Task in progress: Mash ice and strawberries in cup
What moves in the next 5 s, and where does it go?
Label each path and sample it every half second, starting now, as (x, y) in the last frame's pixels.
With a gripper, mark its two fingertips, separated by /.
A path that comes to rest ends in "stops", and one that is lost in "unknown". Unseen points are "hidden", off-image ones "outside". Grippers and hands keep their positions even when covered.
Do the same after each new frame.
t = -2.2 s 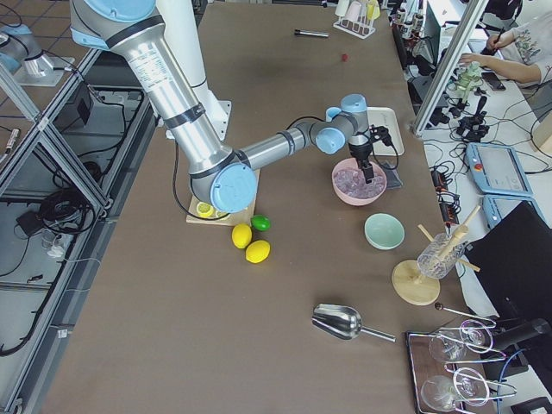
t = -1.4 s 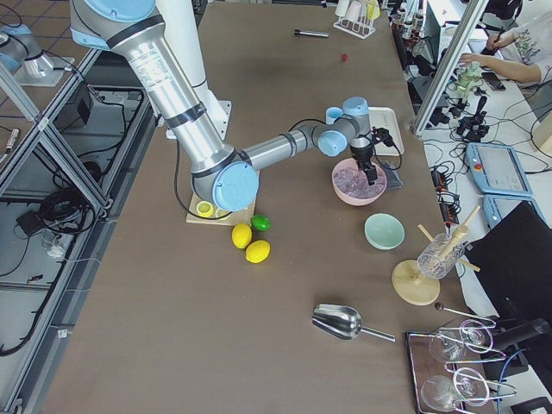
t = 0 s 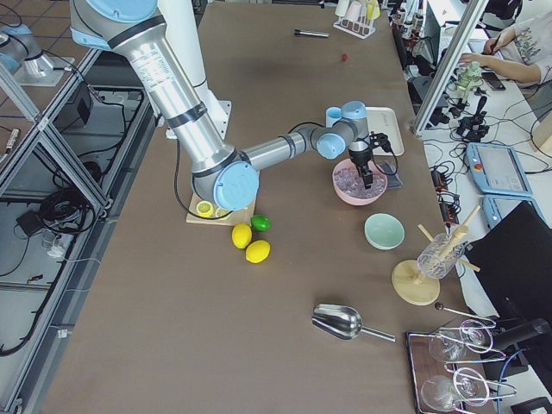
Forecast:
clear ice cube: (372, 187) (372, 187) (372, 187) (372, 187) (372, 187) (372, 187) (372, 187) (372, 187) (373, 184) (375, 176) (377, 167)
robot's right gripper: (361, 176)/(368, 188) (364, 184)/(364, 184) (366, 180)/(366, 180) (368, 179)/(369, 182) (371, 172)/(373, 186) (370, 169)/(373, 185) (369, 171)/(372, 186) (368, 174)/(371, 189) (369, 181)/(371, 187) (370, 181)/(371, 184) (375, 167)/(376, 171)

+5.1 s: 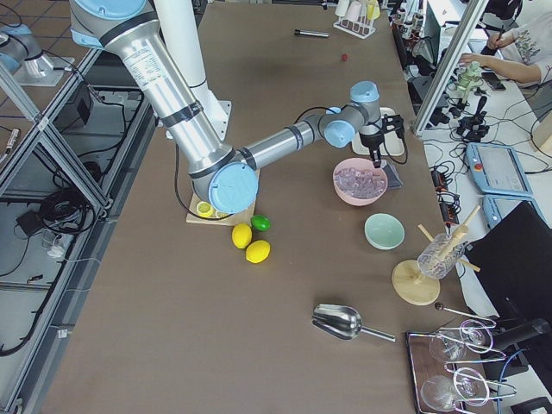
clear ice cube: (378, 166) (369, 144) (361, 121) (353, 105) (347, 108) (340, 111) (336, 113) hidden hidden hidden hidden
robot's right gripper: (376, 164)/(377, 168) (379, 127)/(380, 131) (362, 105)/(364, 108) (350, 102)/(352, 105) (343, 106)/(345, 109) (336, 111)/(338, 113) (334, 111)/(335, 114) (332, 111)/(334, 114) (331, 109)/(334, 113) (332, 98)/(340, 111) (350, 104)/(358, 120)

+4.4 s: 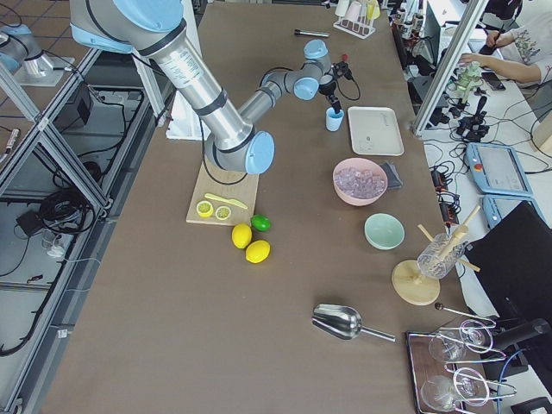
robot's left gripper: (333, 1)/(329, 8) (336, 1)/(331, 8) (346, 10)/(341, 17) (350, 24)/(346, 31) (346, 34)/(342, 41) (345, 39)/(341, 47) (348, 43)/(344, 52) (347, 49)/(343, 58) (344, 52)/(341, 60) stops
robot's right gripper: (330, 101)/(337, 112) (345, 100)/(353, 115) (365, 123)/(373, 142) (364, 155)/(371, 178) (357, 177)/(365, 202) (351, 194)/(361, 220) (348, 201)/(358, 227) stops

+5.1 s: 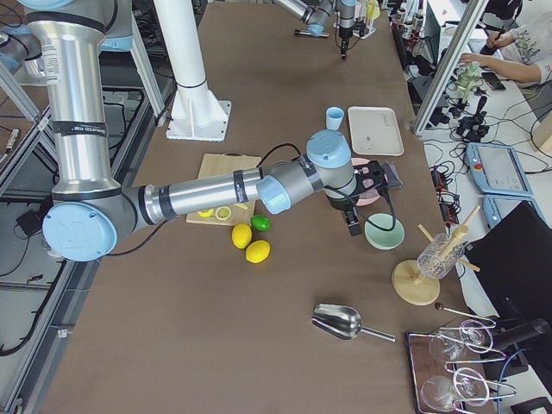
red strawberry: (344, 58) (353, 51) (362, 45) (358, 57) (351, 73) (345, 88) (338, 100) (335, 107) hidden hidden hidden
robot's left gripper: (343, 55)/(342, 59) (353, 52)/(352, 56) (363, 45)/(361, 48) (359, 56)/(357, 58) (352, 72)/(349, 74) (343, 91)/(340, 93) (336, 104)/(333, 107) (335, 110)/(332, 112) (341, 105)/(335, 110) (358, 80)/(352, 84) (364, 45)/(360, 49)
robot's right gripper: (346, 204)/(356, 231) (347, 204)/(356, 231) (346, 206)/(355, 233) (343, 209)/(352, 236) (341, 211)/(350, 238) (343, 211)/(352, 238) (343, 212)/(351, 239) (340, 215)/(349, 242) (340, 216)/(348, 243) stops

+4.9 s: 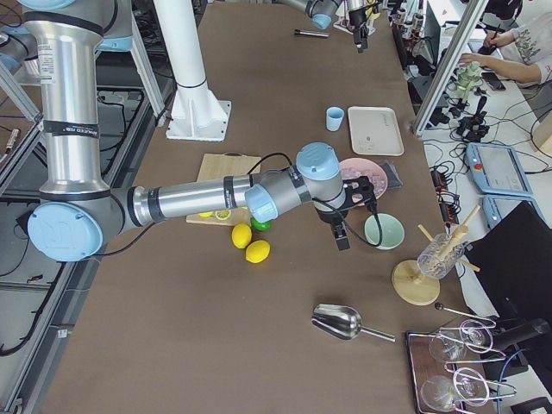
steel muddler with black tip: (311, 34) (311, 34) (311, 34) (311, 34) (311, 34) (311, 34) (311, 34) (311, 34) (311, 34) (312, 34) (326, 29)
robot's left gripper: (365, 50)/(360, 54) (359, 22)/(357, 25) (352, 13)/(349, 18) (344, 11)/(341, 18) (335, 17)/(331, 26) (325, 20)/(322, 29) (324, 25)/(321, 32) (323, 31)/(320, 38) (321, 32)/(318, 38) (320, 34)/(319, 37) (331, 30)/(330, 32)
robot's right gripper: (337, 218)/(345, 245) (337, 212)/(344, 238) (341, 208)/(350, 233) (344, 209)/(353, 234) (344, 210)/(354, 234) (346, 206)/(356, 230) (342, 203)/(353, 226) (342, 202)/(352, 225) (342, 201)/(353, 224) (344, 199)/(355, 222) (345, 196)/(356, 219)

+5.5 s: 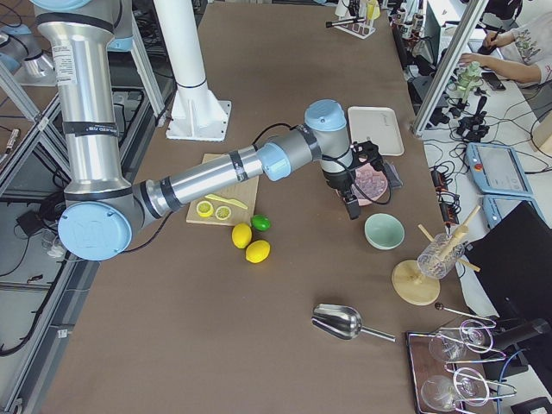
steel muddler with black tip: (345, 22) (352, 27) (354, 38) (348, 58) (350, 67) (355, 71) (360, 76) (356, 83) (352, 88) (350, 92) (349, 96)
robot's left gripper: (355, 21)/(354, 24) (369, 14)/(367, 15) (365, 36)/(362, 37) (356, 54)/(354, 54) (363, 57)/(360, 58) (367, 59)/(363, 60) (373, 65)/(369, 66) (368, 75)/(365, 77) (362, 81)/(358, 83) (361, 84)/(358, 85) (361, 87)/(358, 89)
robot's right gripper: (343, 195)/(355, 218) (341, 197)/(352, 219) (340, 198)/(351, 221) (340, 199)/(351, 222) (342, 200)/(352, 223) (341, 199)/(352, 222) (342, 199)/(352, 223) (343, 201)/(353, 224) (341, 203)/(351, 226) (337, 204)/(347, 228) (333, 205)/(343, 229)

